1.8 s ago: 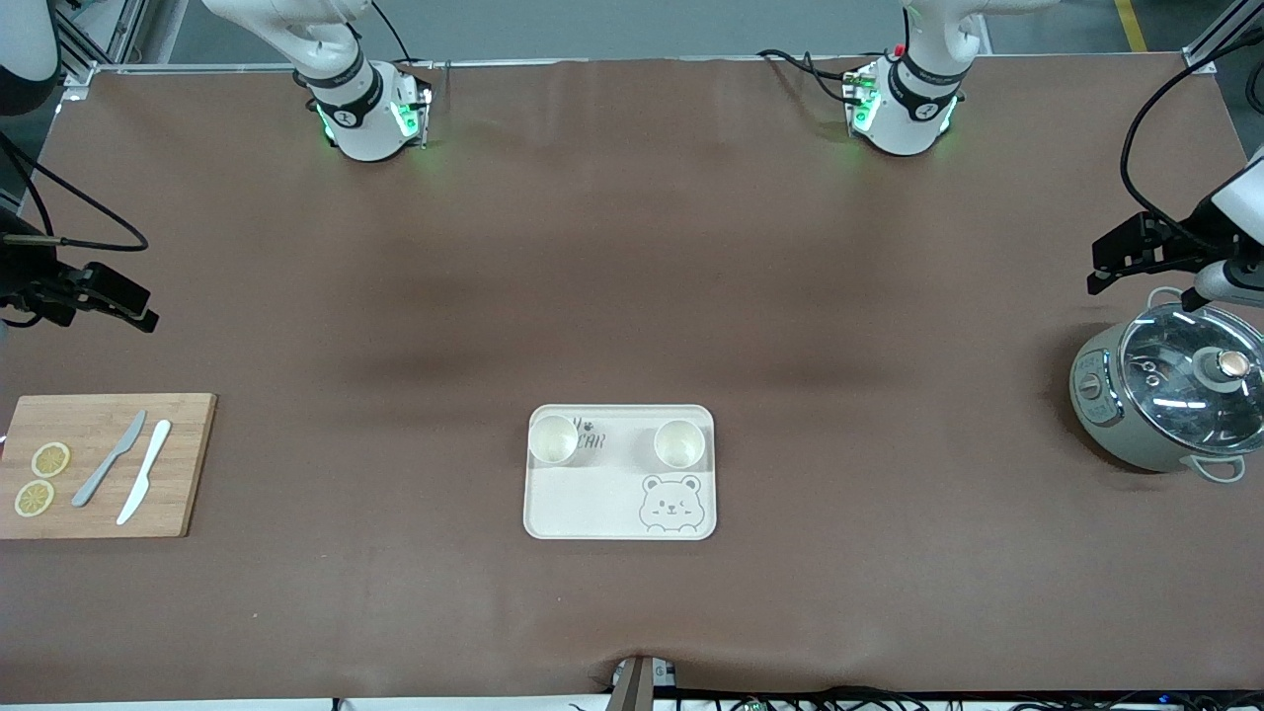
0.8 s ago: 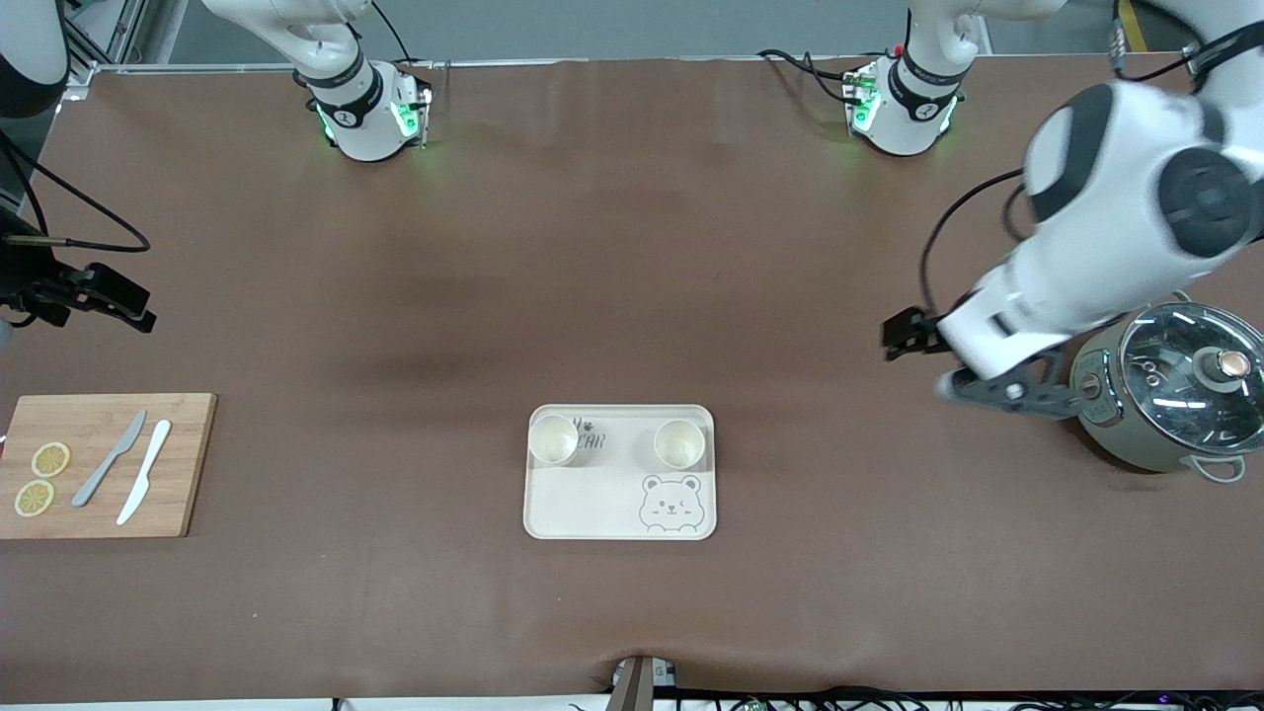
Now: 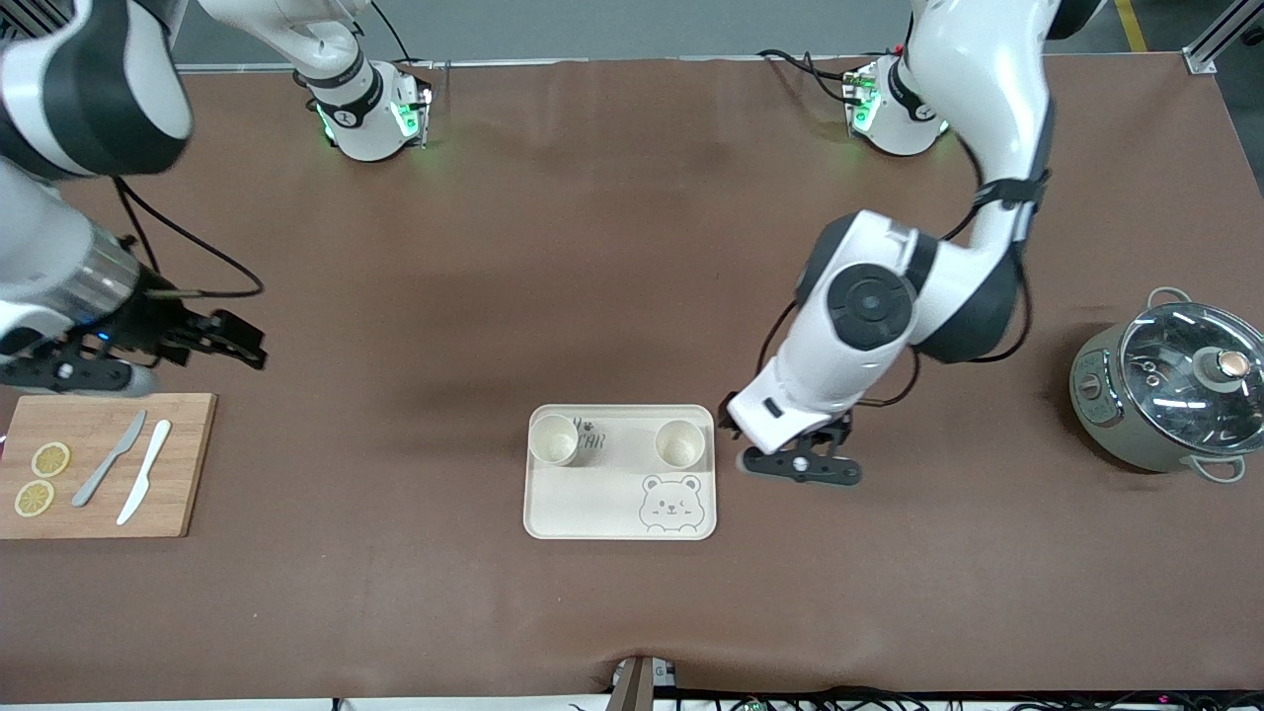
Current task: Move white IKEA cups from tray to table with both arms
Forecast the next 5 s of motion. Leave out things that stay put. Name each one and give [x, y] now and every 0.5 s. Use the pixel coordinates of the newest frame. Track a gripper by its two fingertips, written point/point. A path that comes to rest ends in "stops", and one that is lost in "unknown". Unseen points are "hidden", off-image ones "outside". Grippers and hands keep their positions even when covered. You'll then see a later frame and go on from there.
white cup: [555, 438] [555, 438] [555, 438] [555, 438] [555, 438] [555, 439] [552, 443] [513, 467] [448, 501] [366, 509] [298, 505]
white cup: [677, 442] [677, 442] [677, 442] [677, 442] [677, 442] [686, 437] [752, 402] [844, 361] [893, 329] [882, 315] [876, 321]
robot's left gripper: [740, 430]/[806, 440] [694, 451]/[753, 459] [679, 443]/[735, 452] [684, 443]/[738, 451] [696, 445]/[727, 448] [708, 442]/[710, 443] [777, 404]/[780, 404] [902, 367]/[905, 368] [918, 333]/[921, 333] [905, 315]/[908, 315] [899, 321]/[901, 322]
robot's right gripper: [188, 358]/[259, 361] [304, 409]/[366, 417] [391, 440]/[449, 453] [453, 451]/[508, 463] [490, 442]/[543, 452] [519, 435]/[555, 441] [533, 441]/[534, 441] [507, 464]/[509, 464] [422, 500]/[423, 500] [341, 512]/[342, 512] [264, 511]/[265, 510]

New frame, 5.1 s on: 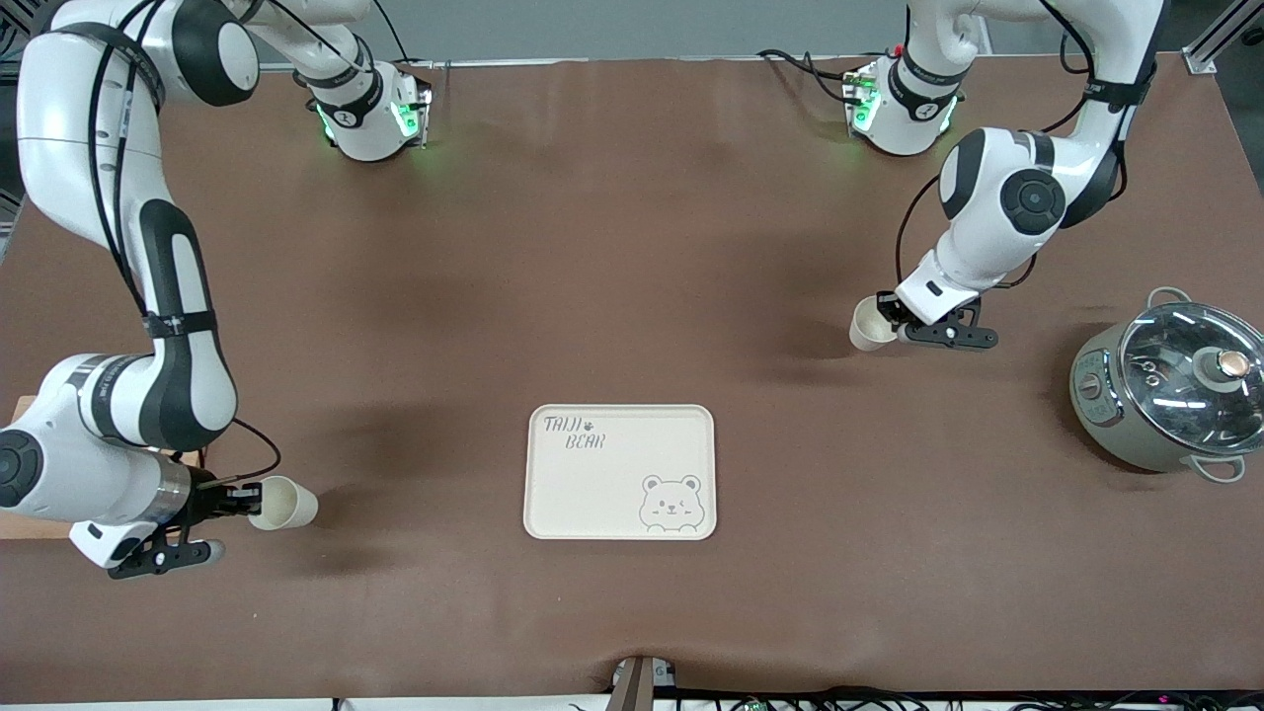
robot's left gripper: [897, 324]/[900, 324] [892, 335]/[895, 336] [889, 341]/[892, 342] [881, 342]/[891, 343] [882, 327]/[934, 333] [915, 316]/[988, 323] [900, 329]/[976, 332] [894, 286]/[977, 287] [1067, 231]/[1163, 243] [1048, 290]/[1141, 303] [1032, 313]/[1121, 327]
robot's right gripper: [255, 509]/[257, 509] [266, 501]/[268, 501] [254, 505]/[284, 499] [208, 511]/[270, 495] [150, 457]/[220, 453] [87, 374]/[163, 381] [41, 305]/[122, 315] [68, 286]/[144, 297] stops

